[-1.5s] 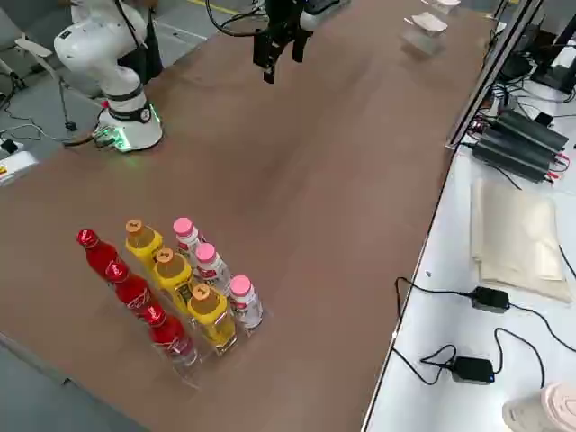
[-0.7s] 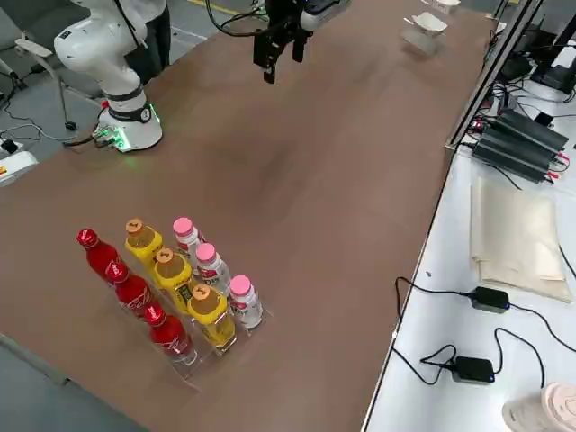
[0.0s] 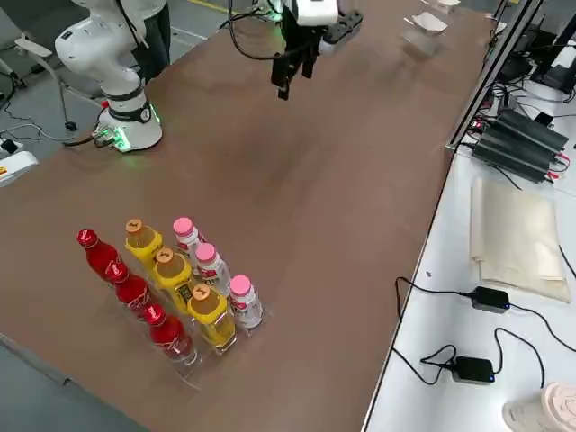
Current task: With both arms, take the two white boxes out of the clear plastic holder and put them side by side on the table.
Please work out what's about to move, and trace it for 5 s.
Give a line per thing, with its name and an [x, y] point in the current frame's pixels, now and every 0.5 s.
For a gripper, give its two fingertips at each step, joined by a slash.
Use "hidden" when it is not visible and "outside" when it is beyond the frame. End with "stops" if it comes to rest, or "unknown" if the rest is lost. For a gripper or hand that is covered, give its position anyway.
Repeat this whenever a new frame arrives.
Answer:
white box: [429, 23] [429, 23] [429, 23] [429, 23] [426, 25] [408, 32] [390, 39] [368, 56] [344, 79] [325, 99] [323, 101]
robot's left gripper: outside [417, 8]/[433, 2] [412, 24]/[428, 17] [412, 30]/[422, 26] [421, 25]/[421, 24] [416, 19]/[416, 19] [389, 33]/[389, 33] [348, 62]/[349, 62] [326, 83]/[326, 83] [319, 95]/[320, 94] [337, 88]/[342, 81]
robot's right gripper: [285, 99]/[306, 79] [294, 116]/[312, 95] [315, 98]/[328, 75] [317, 91]/[335, 72] [319, 91]/[337, 75] [318, 90]/[337, 75] [318, 91]/[336, 76] [315, 94]/[334, 79] stops

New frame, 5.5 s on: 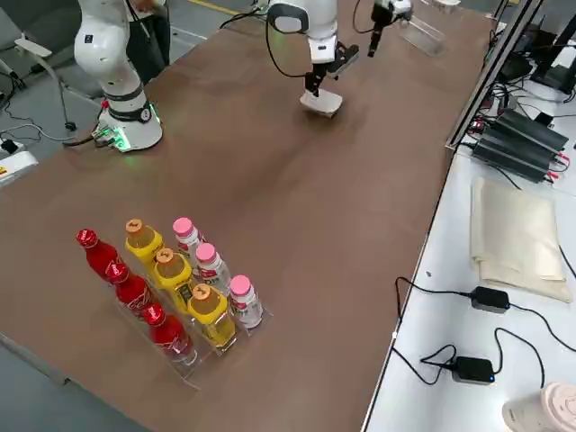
white box: [321, 103] [321, 103] [321, 103] [321, 103] [321, 103] [322, 103] [322, 103] [324, 104] [333, 106] [345, 109] [357, 113]
white box: [444, 2] [444, 2] [444, 2] [444, 2] [444, 2] hidden hidden [427, 8] [413, 20] [391, 39] [373, 54]
robot's left gripper: [373, 53]/[375, 41] [412, 8]/outside outside outside [428, 5]/outside [433, 4]/[433, 4] outside [421, 5]/[421, 5] [400, 24]/[401, 24] [375, 43]/[376, 42] [359, 60]/[360, 60]
robot's right gripper: [317, 96]/[335, 80] [315, 107]/[330, 92] [311, 106]/[324, 91] [313, 110]/[324, 96] [313, 116]/[323, 103] [315, 114]/[322, 105] [315, 114]/[319, 108] [319, 111]/[319, 111] [324, 113]/[325, 112] [338, 105]/[338, 105] [341, 115]/[342, 115]

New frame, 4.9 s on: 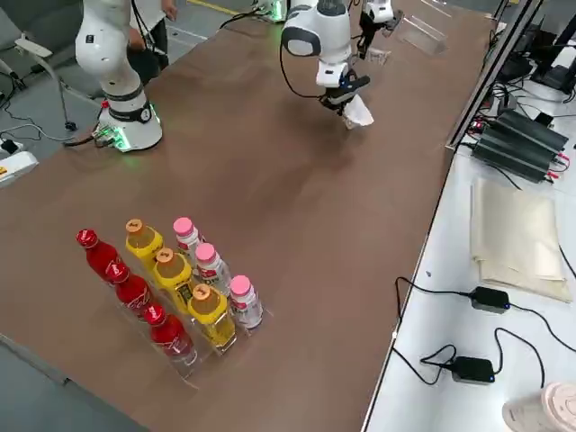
white box: [356, 111] [363, 122] [371, 134] [374, 142] [377, 150] [379, 158] [378, 157] [377, 158] [377, 163] stops
white box: [373, 54] hidden hidden hidden hidden [321, 105] stops
robot's left gripper: [362, 57]/[363, 57] [339, 76]/[339, 75] [319, 97]/[319, 97] [318, 101]/[322, 97] [359, 76]/[360, 69] [393, 31]/[393, 21] outside outside outside stops
robot's right gripper: [341, 114]/[342, 114] [342, 121]/[342, 121] [356, 131]/[356, 131] [360, 146]/[361, 147] [366, 151]/[366, 151] [365, 156]/[366, 156] [365, 154]/[366, 154] [363, 154]/[364, 154] [362, 155]/[365, 155] [358, 154]/[368, 155] [348, 142]/[365, 142]

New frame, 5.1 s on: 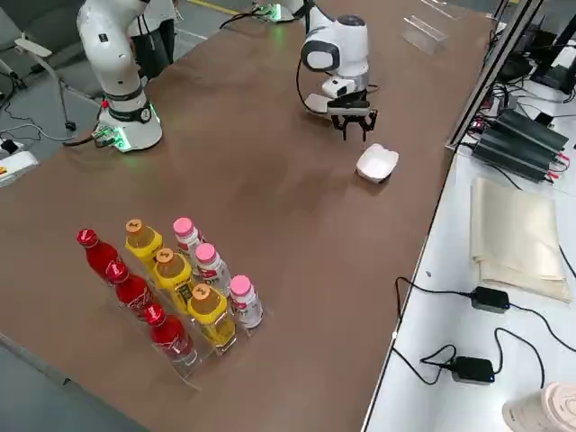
white box: [321, 105] [321, 105] [321, 105] [321, 105] [322, 106] [322, 106] [322, 106] [323, 105] [324, 104] [333, 102] [345, 112]
robot's right gripper: [346, 139]/[364, 139] [337, 136]/[354, 133] [338, 128]/[351, 121] [334, 118]/[342, 108] [327, 117]/[333, 106] [321, 120]/[326, 109] [322, 120]/[326, 111] [326, 118]/[327, 116] [327, 115]/[327, 114] [331, 107]/[331, 107] [335, 120]/[335, 120]

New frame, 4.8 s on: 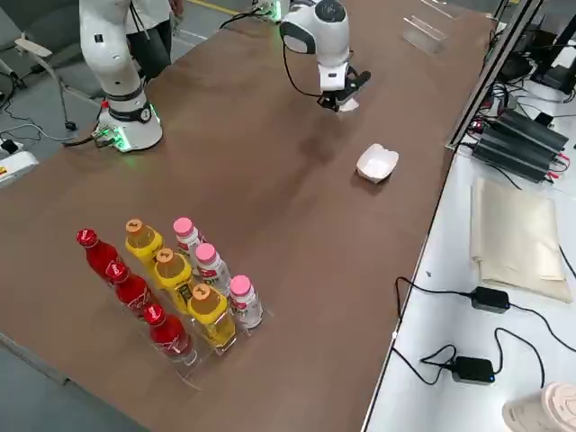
white box: [343, 101] [347, 129] [352, 158] [355, 181] [354, 184] [352, 187] stops
robot's right gripper: [336, 111]/[336, 111] [336, 137]/[336, 137] [342, 160]/[343, 160] [339, 186]/[339, 186] [338, 189]/[338, 189] [336, 187]/[337, 187] [336, 186]/[337, 186] [334, 185]/[339, 187] [335, 184]/[342, 186] [336, 174]/[347, 176] [328, 163]/[351, 165]

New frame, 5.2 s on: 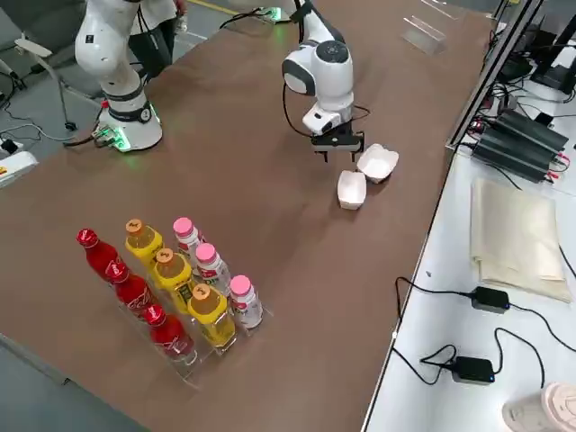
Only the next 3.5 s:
robot's right gripper: [327, 160]/[352, 159] [328, 160]/[350, 151] [327, 147]/[348, 132] [326, 144]/[345, 127] [321, 144]/[340, 124] [317, 121]/[335, 101] [307, 88]/[329, 68] [293, 69]/[318, 51]

